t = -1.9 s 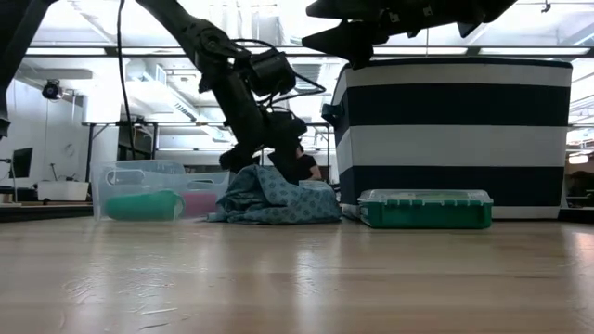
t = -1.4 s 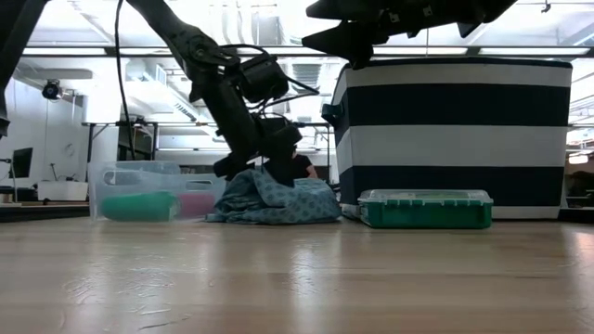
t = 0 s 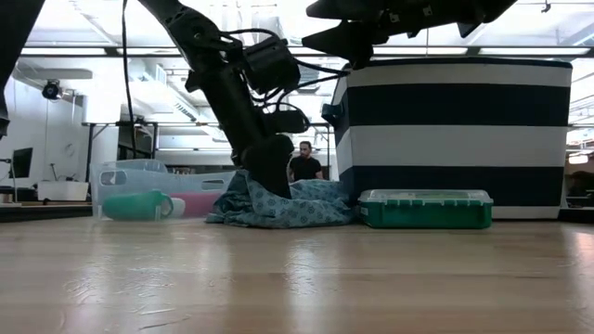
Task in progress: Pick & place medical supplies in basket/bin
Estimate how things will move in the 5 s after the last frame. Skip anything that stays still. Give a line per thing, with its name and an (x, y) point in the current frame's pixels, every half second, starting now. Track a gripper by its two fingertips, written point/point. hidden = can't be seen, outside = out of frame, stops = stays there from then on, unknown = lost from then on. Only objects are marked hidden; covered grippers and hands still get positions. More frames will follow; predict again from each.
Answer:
blue patterned cloth: (280, 203) (281, 204) (282, 203) (281, 201) (281, 193) (282, 169) (282, 136) (287, 99) (292, 61) (298, 35) (311, 17)
clear plastic bin: (163, 192) (163, 192) (163, 192) (163, 192) (162, 192) (169, 192) (182, 192) stops
green bottle with loop cap: (137, 206) (137, 206) (137, 206) (137, 206) (134, 206) (140, 206) (152, 207) stops
pink bottle with white cap: (193, 205) (193, 205) (193, 205) (192, 205) (192, 205) (199, 205) (212, 206) stops
robot's left gripper: (275, 198)/(287, 206) (273, 212)/(283, 222) (273, 214)/(280, 221) (274, 214)/(278, 218) (275, 193)/(279, 195) (278, 158)/(283, 160) (267, 117)/(273, 117) (260, 79)/(266, 77) (271, 48)/(278, 42) (280, 19)/(286, 13) outside

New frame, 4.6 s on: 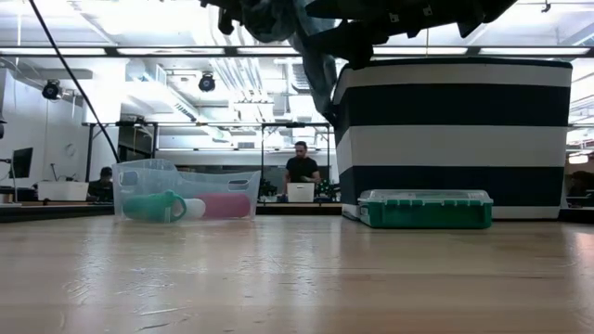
blue patterned cloth: (299, 30) (314, 16) (329, 15) (346, 30) (362, 47) (369, 56) (369, 59) (371, 62) (373, 65) (374, 67) hidden
robot's left gripper: (280, 14)/(286, 8) outside outside (311, 3)/outside (340, 23)/(344, 16) (348, 49)/(351, 44) (347, 57)/(350, 53) (349, 69)/(352, 65) (350, 73)/(353, 70) (350, 73)/(355, 66) (349, 73)/(355, 65)

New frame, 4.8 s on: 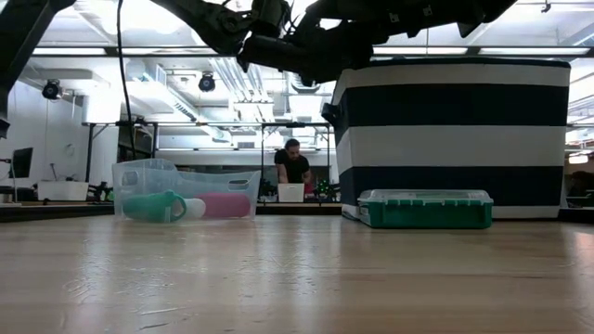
robot's left gripper: (349, 73)/(355, 65) (349, 73)/(355, 65) (349, 73)/(355, 64) (347, 66)/(353, 57) (330, 44)/(333, 34) (304, 26)/(303, 17) (263, 8)/(261, 4) (216, 3)/(216, 3) (180, 28)/(180, 28) (150, 48)/(150, 48) (155, 71)/(155, 70)

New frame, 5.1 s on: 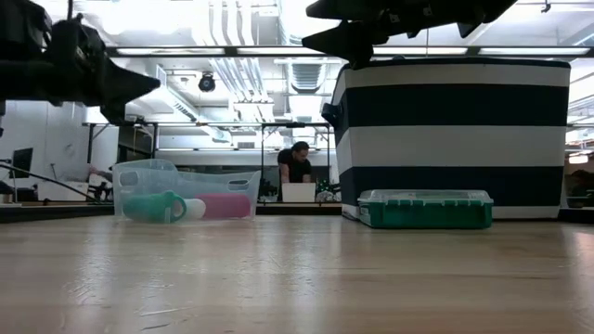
robot's left gripper: (158, 83)/(158, 82) (164, 109)/(164, 109) (164, 111)/(164, 111) (163, 105)/(163, 105) stops
robot's right gripper: (306, 23)/(302, 51) (306, 23)/(302, 51) (306, 23)/(302, 51) (306, 23)/(302, 51) (306, 23)/(302, 51) (306, 23)/(302, 51) (306, 23)/(302, 51) (305, 19)/(302, 54) outside/(303, 34) outside outside

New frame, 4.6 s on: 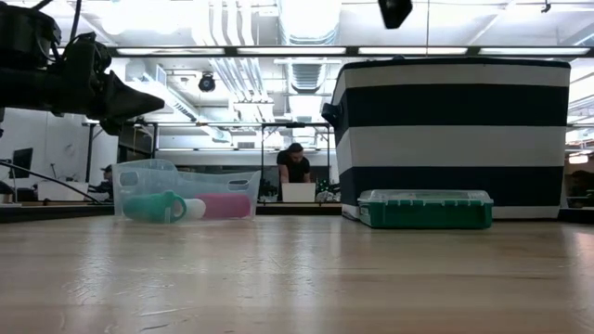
robot's right gripper: outside outside outside outside (515, 8)/(515, 8) (513, 40)/(513, 40) (510, 65)/(510, 65) stops

